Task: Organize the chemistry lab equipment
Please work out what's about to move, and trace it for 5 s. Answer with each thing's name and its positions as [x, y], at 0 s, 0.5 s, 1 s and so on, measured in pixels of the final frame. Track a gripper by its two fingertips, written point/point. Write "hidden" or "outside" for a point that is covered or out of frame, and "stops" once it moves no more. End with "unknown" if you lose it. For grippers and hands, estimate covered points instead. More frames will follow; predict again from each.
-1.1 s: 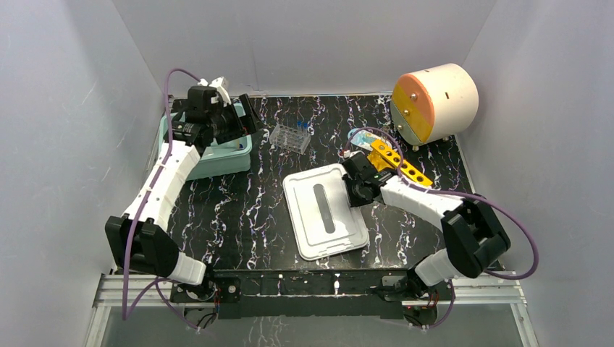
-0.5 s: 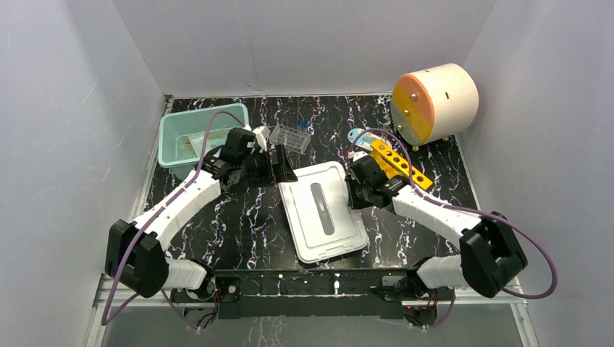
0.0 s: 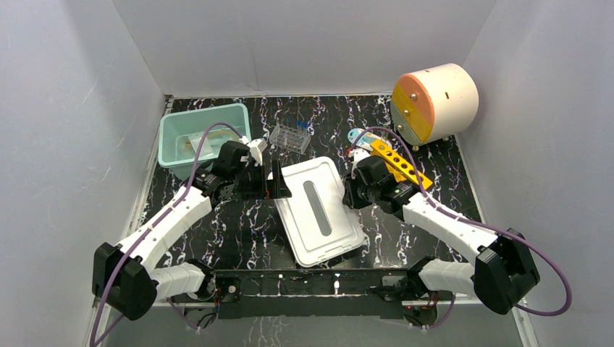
white plastic lid: [319, 211] [309, 204] [292, 179] [211, 112] [193, 105] [196, 116] [202, 125] [202, 129] stops
robot's left gripper: [268, 196]/[292, 195] [272, 187]/[288, 180] [284, 176]/[286, 175] [254, 128]/[256, 126] [180, 101]/[181, 97] [176, 104]/[176, 100] [183, 129]/[182, 124] [181, 151]/[179, 134] [171, 168]/[172, 145] [166, 142]/[177, 124] [153, 151]/[167, 134]
robot's right gripper: [345, 200]/[349, 198] [341, 198]/[344, 196] [328, 175]/[330, 174] [321, 138]/[338, 136] [312, 125]/[329, 124] [309, 127]/[326, 126] [307, 129]/[324, 127] [306, 130]/[322, 128] [305, 133]/[321, 132] [273, 129]/[290, 125] [249, 135]/[267, 131]

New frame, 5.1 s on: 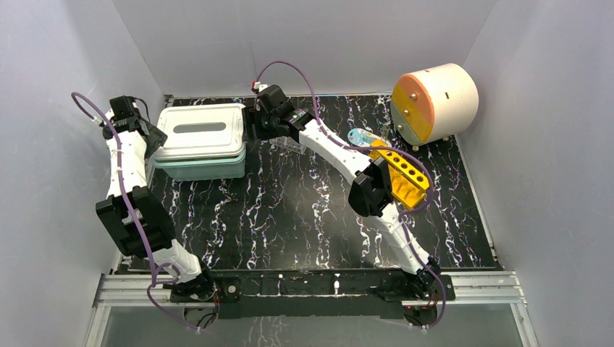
robot's left gripper: [144, 164]/[159, 146] [142, 167]/[156, 149] [144, 167]/[158, 149] [147, 164]/[156, 151] [146, 171]/[155, 157] [145, 178]/[156, 161] [129, 157]/[145, 139] [172, 131]/[193, 118] [182, 139]/[199, 127] [185, 136]/[206, 123] [201, 138]/[226, 124]
robot's right gripper: [243, 140]/[261, 136] [235, 142]/[253, 138] [235, 144]/[251, 139] [234, 145]/[249, 141] [234, 148]/[249, 145] [236, 153]/[251, 150] [237, 145]/[254, 142] [254, 141]/[272, 137] [274, 153]/[292, 149] [296, 150]/[317, 148] [352, 161]/[383, 158]

